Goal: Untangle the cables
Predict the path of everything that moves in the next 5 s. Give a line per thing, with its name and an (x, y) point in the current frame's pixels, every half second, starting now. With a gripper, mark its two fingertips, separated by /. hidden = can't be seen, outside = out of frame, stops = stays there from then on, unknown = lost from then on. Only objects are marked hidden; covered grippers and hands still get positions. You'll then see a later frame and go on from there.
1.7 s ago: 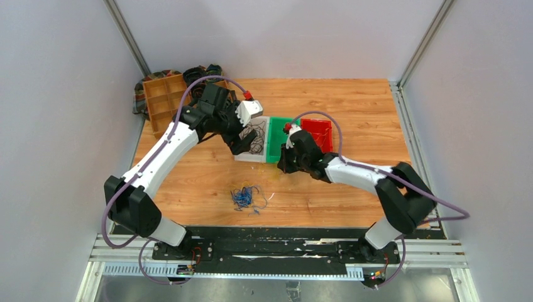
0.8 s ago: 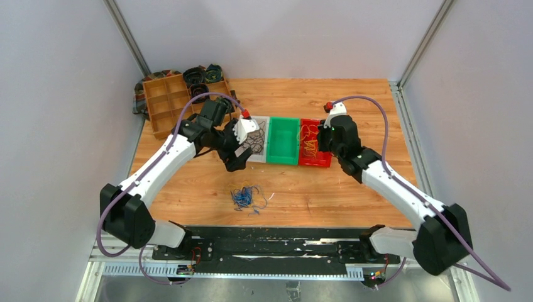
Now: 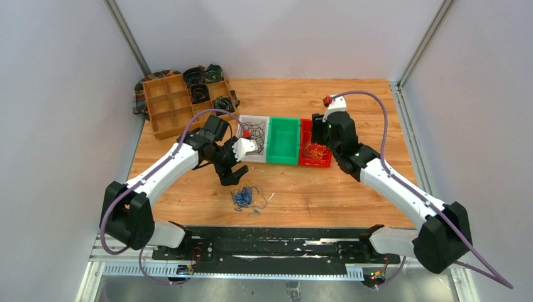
yellow cable: (244, 194) (244, 194) (243, 189) (248, 168) (254, 149) (258, 137) (259, 113) (250, 77) (228, 47) (231, 56) (245, 80)
blue cable: (245, 199) (245, 199) (245, 198) (249, 191) (254, 186) (258, 186) (259, 182) (252, 187) (244, 193) (247, 192) (249, 191)
blue cable: (246, 199) (246, 199) (247, 198) (251, 193) (255, 190) (258, 189) (260, 183) (253, 187) (246, 192) (249, 191) (252, 190)
dark purple cable: (245, 197) (245, 197) (245, 196) (248, 188) (252, 182) (257, 182) (260, 179) (255, 183) (250, 188) (254, 189) (257, 189)
robot's left gripper: (232, 164)/(238, 183) (241, 176)/(247, 188) (246, 185)/(246, 185) (252, 158)/(252, 158) (256, 144)/(256, 144) (258, 136)/(258, 136) (254, 118)/(254, 118) (246, 91)/(246, 91) (214, 35)/(214, 35) (213, 42)/(213, 42) (241, 89)/(241, 89)
robot's right gripper: (312, 128)/(325, 126) (312, 148)/(324, 146) (313, 147)/(321, 147) (282, 153)/(294, 148) (253, 164)/(262, 154) (243, 154)/(253, 145) (242, 154)/(247, 149) (242, 167)/(247, 163) (246, 186)/(252, 181) (247, 177)/(257, 167) (244, 146)/(257, 130)

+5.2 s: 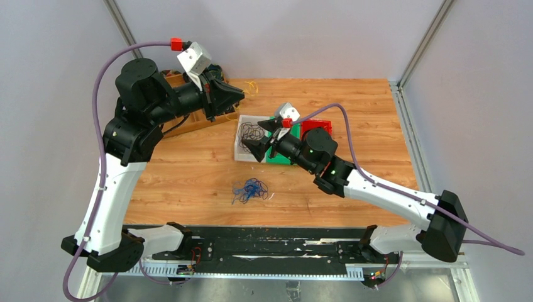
yellow cable: (249, 88) (255, 93) (258, 97) (276, 111) (297, 128) (315, 143) stops
robot's left gripper: (244, 94)/(244, 94) (247, 97)/(247, 97) (251, 101)/(251, 101) (251, 108)/(251, 108) (248, 131)/(257, 146) (236, 137)/(247, 161) (230, 136)/(242, 160) (227, 136)/(238, 161) (225, 134)/(236, 160) (224, 134)/(236, 160) (224, 143)/(235, 168)
robot's right gripper: (242, 140)/(256, 124) (231, 144)/(242, 128) (238, 132)/(249, 121) (243, 124)/(243, 124) (295, 106)/(296, 106) (321, 112)/(321, 112) (327, 122)/(327, 122) (331, 121)/(331, 121) (321, 128)/(323, 128) (315, 130)/(322, 132) (312, 121)/(316, 122)

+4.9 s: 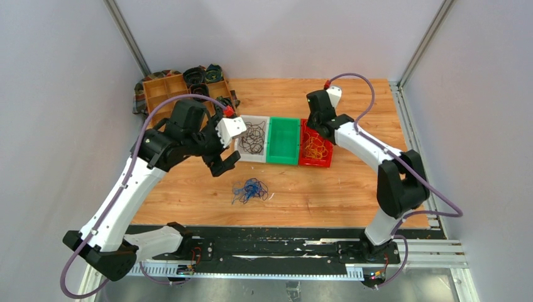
blue cable: (249, 191) (249, 191) (249, 191) (249, 191) (246, 182) (242, 178) (241, 175) (239, 158) (229, 128) (201, 83) (167, 39)
blue cable: (252, 190) (252, 190) (252, 190) (252, 190) (251, 187) (247, 189) (248, 186) (247, 174) (246, 163) (253, 167) (264, 183)
dark purple cable: (257, 189) (257, 189) (257, 189) (257, 189) (257, 191) (251, 194) (252, 195) (252, 188) (257, 187) (263, 190) (268, 195)
robot's left gripper: (224, 141)/(235, 166) (221, 156)/(230, 179) (230, 175)/(235, 195) (238, 187)/(240, 193) (238, 170)/(238, 170) (236, 159)/(236, 159) (235, 159)/(235, 159) (233, 148)/(233, 148) (223, 110)/(223, 110) (189, 56)/(189, 56) outside
robot's right gripper: (312, 121)/(316, 122) (315, 136)/(316, 137) (307, 134)/(317, 135) (301, 151)/(311, 150) (268, 165)/(278, 157) (237, 173)/(245, 162) (233, 160)/(243, 151) (234, 166)/(242, 158) (250, 185)/(257, 179) (264, 190)/(265, 190) (271, 194)/(272, 193)

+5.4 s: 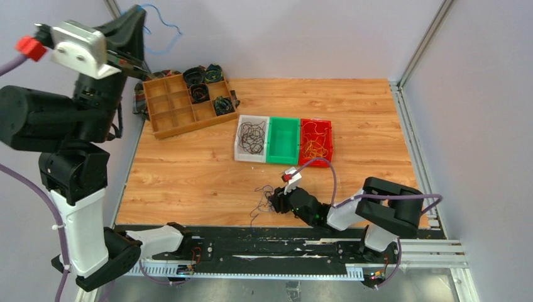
blue cable: (160, 31) (234, 98) (264, 117) (271, 125) (278, 133) (283, 139) stops
robot's left gripper: (147, 6)/(147, 6) (230, 80)/(230, 80) (265, 107)/(265, 107) (286, 123)/(286, 123) (288, 128)/(288, 128) (287, 134)/(287, 134) (284, 124)/(291, 137) (276, 118)/(284, 140) (257, 178)/(261, 193) (265, 175)/(268, 185) (272, 180)/(271, 189)
robot's right gripper: (268, 196)/(276, 192) (256, 176)/(269, 166) (293, 151)/(306, 149) (313, 149)/(325, 150) (319, 152)/(330, 154) (319, 153)/(330, 154) (320, 152)/(330, 154) (319, 154)/(329, 155) (317, 155)/(326, 156) (313, 156)/(322, 157) (311, 157)/(318, 158)

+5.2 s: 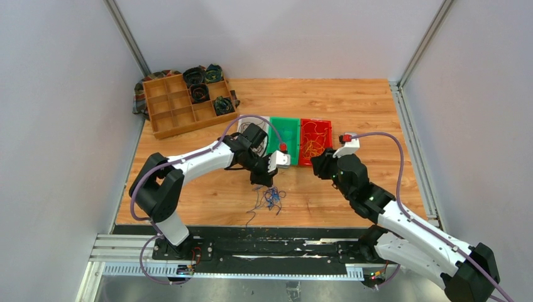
blue cable: (268, 199) (265, 184) (263, 170) (263, 164) (266, 163) (268, 160) (266, 146) (263, 134) (254, 138) (253, 128) (254, 120)
dark purple cable: (270, 197) (264, 185) (264, 174) (262, 170) (265, 174) (270, 183) (276, 188) (281, 192) (285, 196) (283, 195) (279, 194)
robot's left gripper: (272, 185)/(272, 186) (271, 152)/(271, 152) (263, 154)/(263, 154) (262, 156)/(262, 156) (267, 155)/(267, 155) (268, 150)/(268, 150) (255, 117)/(255, 117) (242, 100)/(242, 100) (246, 109)/(246, 109) (243, 108)/(243, 108) (231, 88)/(231, 88)
robot's right gripper: (312, 158)/(318, 158) (296, 154)/(307, 151) (264, 161)/(276, 151) (263, 155)/(274, 147) (262, 150)/(274, 144) (268, 154)/(276, 150) (276, 173)/(283, 170) (275, 178)/(286, 173) (251, 163)/(266, 149) (253, 155)/(253, 154) (273, 180)/(276, 178)

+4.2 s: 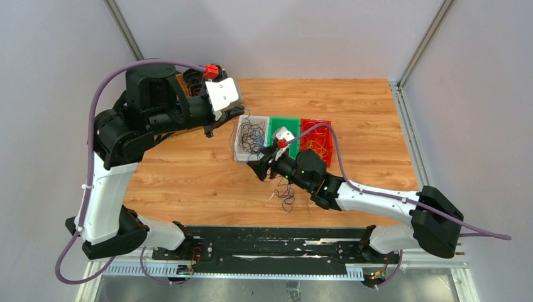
blue cable: (252, 138) (254, 119) (254, 122) (270, 135) (279, 134) (283, 136) stops
dark purple cable: (285, 195) (281, 194) (278, 194) (281, 192) (280, 192) (282, 192) (288, 193) (292, 195) (295, 196) stops
robot's left gripper: (245, 111)/(245, 111) (238, 101)/(238, 101) (240, 98)/(240, 98) (263, 118)/(263, 118) (269, 116)/(269, 116) (282, 114)/(282, 114) (286, 114)/(286, 114) (291, 124)/(291, 124) (287, 129)/(291, 136) (281, 106)/(293, 126) (260, 142)/(270, 163)
robot's right gripper: (247, 161)/(258, 150) (262, 165)/(263, 165) (268, 181)/(279, 173) (275, 169)/(291, 159) (279, 192)/(294, 184) (290, 204)/(305, 198) (300, 200)/(316, 196) (299, 199)/(313, 198) (300, 195)/(314, 194) (305, 190)/(320, 188) (295, 190)/(308, 187)

